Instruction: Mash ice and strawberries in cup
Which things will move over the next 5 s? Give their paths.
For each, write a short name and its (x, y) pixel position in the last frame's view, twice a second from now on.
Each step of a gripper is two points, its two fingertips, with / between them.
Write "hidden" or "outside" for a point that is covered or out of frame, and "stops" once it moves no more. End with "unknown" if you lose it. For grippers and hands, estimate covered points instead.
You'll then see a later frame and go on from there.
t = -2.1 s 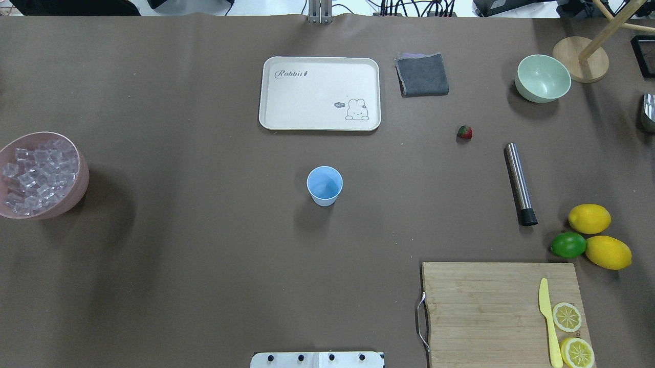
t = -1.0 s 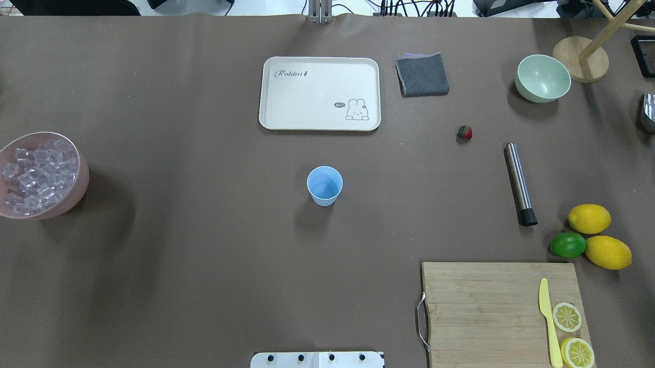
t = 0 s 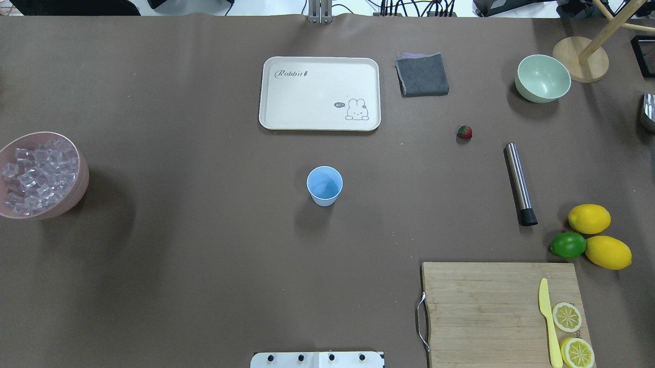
robot's left gripper: outside outside outside outside outside/(20, 137) outside/(33, 171) (10, 171)/(41, 181) (17, 176)/(38, 183) (15, 175)/(36, 182) (16, 175)/(37, 182) (20, 175)/(35, 180)

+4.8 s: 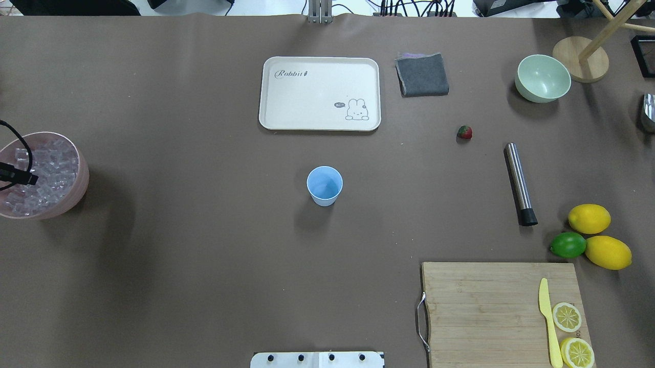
clear ice cube: (33, 181) (33, 176) (33, 170) (45, 148) (75, 114) (155, 122) (239, 146) (297, 162) (323, 171) (331, 178) (327, 184)
robot's left gripper: (18, 175)/(36, 181) (23, 176)/(33, 180) (27, 171)/(35, 174) (34, 140)/(43, 143) (71, 108)/(79, 109) (152, 116)/(161, 115) (236, 142)/(245, 139) (299, 166)/(309, 162) (310, 177)/(320, 174) (319, 182)/(329, 179) (304, 187)/(339, 176)

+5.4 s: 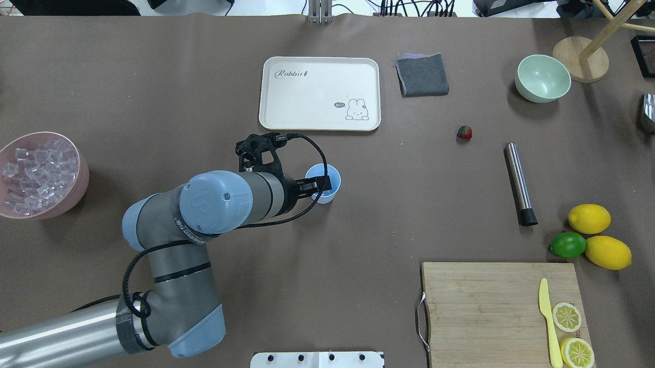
robot's left gripper: (284, 193)/(322, 185) (213, 189)/(256, 191) (103, 162)/(144, 177) (45, 138)/(80, 162) (34, 151)/(60, 175) (20, 170)/(46, 192) (23, 174)/(50, 191) (27, 176)/(52, 192) (36, 180)/(58, 194) (42, 185)/(63, 197) (42, 187)/(62, 199)

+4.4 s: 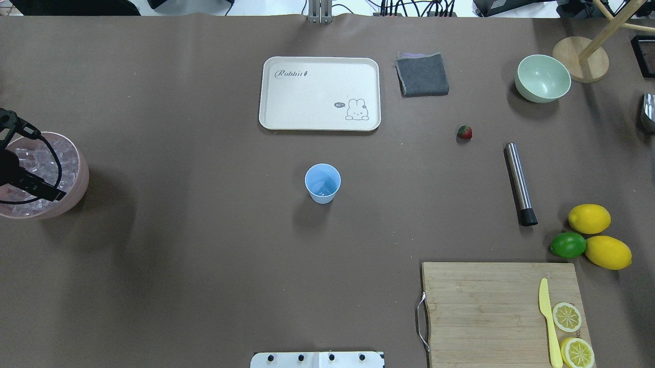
clear ice cube: (53, 197) (54, 198) (53, 196) (51, 189) (51, 169) (78, 137) (162, 131) (266, 154) (311, 162) (322, 166) (322, 174)
robot's left gripper: (42, 184)/(63, 197) (42, 186)/(62, 199) (45, 189)/(60, 198) (50, 189)/(58, 194) (39, 163)/(48, 167) (68, 125)/(78, 127) (165, 130)/(176, 129) (263, 156)/(274, 153) (300, 169)/(311, 165) (310, 173)/(321, 169) (301, 175)/(331, 164)

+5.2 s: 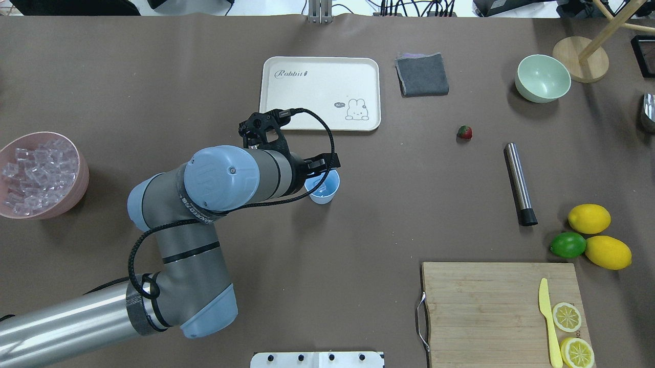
robot's left gripper: (293, 177)/(331, 166) (241, 179)/(282, 178) (135, 161)/(175, 168) (40, 150)/(79, 167) (13, 158)/(50, 175) (7, 172)/(43, 187) (7, 181)/(43, 194) (15, 184)/(43, 194) (24, 189)/(51, 199) (29, 193)/(54, 202) (28, 196)/(51, 204)

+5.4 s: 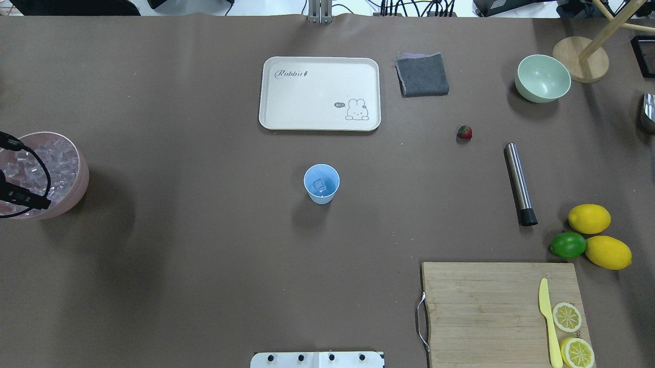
clear ice cube: (42, 204) (40, 203) (47, 195) (76, 165) (112, 141) (188, 145) (260, 160) (314, 169) (329, 174) (329, 181) (323, 184)
robot's left gripper: (28, 197)/(48, 205) (33, 197)/(43, 201) (40, 189)/(50, 192) (58, 156)/(68, 159) (106, 135)/(116, 136) (186, 142)/(196, 141) (260, 162)/(270, 159) (304, 172)/(314, 168) (310, 175)/(325, 169) (294, 193)/(331, 182) (238, 185)/(280, 184)

